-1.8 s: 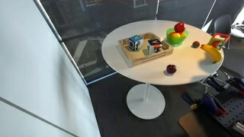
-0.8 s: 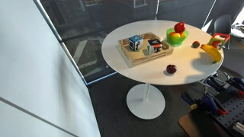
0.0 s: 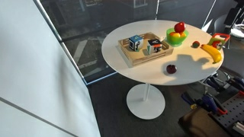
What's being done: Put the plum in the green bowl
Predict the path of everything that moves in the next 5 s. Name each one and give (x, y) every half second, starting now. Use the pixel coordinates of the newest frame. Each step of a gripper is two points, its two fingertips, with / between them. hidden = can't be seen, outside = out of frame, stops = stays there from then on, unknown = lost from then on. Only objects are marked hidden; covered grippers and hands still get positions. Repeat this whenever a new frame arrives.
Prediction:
dark purple plum: (172, 69) (172, 69) (172, 69) (172, 69) (172, 69) (172, 69) (172, 69) (172, 69) (173, 68) (175, 60) (178, 48)
gripper: (238, 25)/(227, 32) (218, 34)/(207, 40) (212, 37)/(201, 43) (210, 39)/(200, 46) (196, 47)/(186, 54) (187, 56)/(177, 62) (182, 57)/(172, 66) (179, 61)/(169, 69) (175, 65)/(168, 72) (175, 62)/(169, 67) (180, 48)/(173, 52)

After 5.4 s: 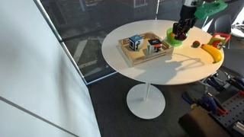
dark purple plum: (181, 36) (184, 30) (185, 26) (187, 26) (187, 28) (185, 29) (183, 31) stops
gripper: (183, 37)/(176, 40) (187, 27)/(179, 30) (188, 26)/(180, 28) (191, 26)/(182, 28) (192, 28)/(183, 30) (189, 30)/(180, 32) (186, 31)/(178, 33) (188, 29)/(175, 31) (185, 30)/(173, 32) (190, 26)/(178, 30) (197, 25)/(184, 30)

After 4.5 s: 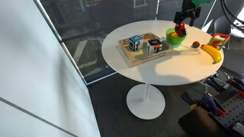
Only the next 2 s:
gripper: (190, 26)/(178, 30) (197, 25)/(185, 30) (206, 23)/(193, 28) (213, 16)/(199, 21) (214, 12)/(200, 17)

